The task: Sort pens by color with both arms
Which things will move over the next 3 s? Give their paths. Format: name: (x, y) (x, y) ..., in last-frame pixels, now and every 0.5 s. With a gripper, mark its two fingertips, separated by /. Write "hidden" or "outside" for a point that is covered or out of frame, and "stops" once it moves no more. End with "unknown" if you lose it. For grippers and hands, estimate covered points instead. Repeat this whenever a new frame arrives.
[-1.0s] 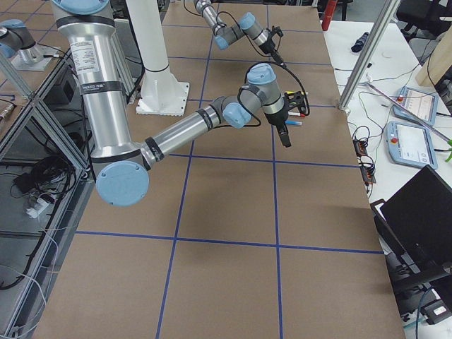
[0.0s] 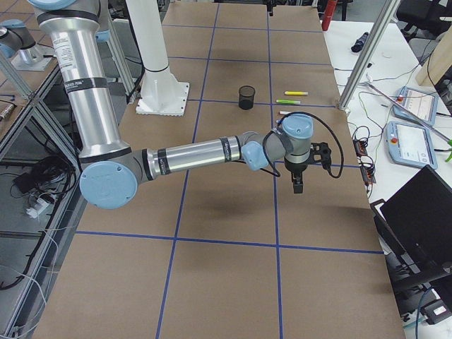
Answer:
robot's left gripper: (274, 8)/(271, 17) outside/(267, 6) outside/(266, 1) outside/(262, 2) outside/(259, 4) outside/(255, 4) outside/(254, 4)
robot's right gripper: (294, 171)/(296, 192) (288, 184)/(290, 206) (283, 192)/(286, 216) (282, 195)/(283, 218) (279, 197)/(281, 220) (276, 199)/(277, 222) (271, 196)/(271, 219)

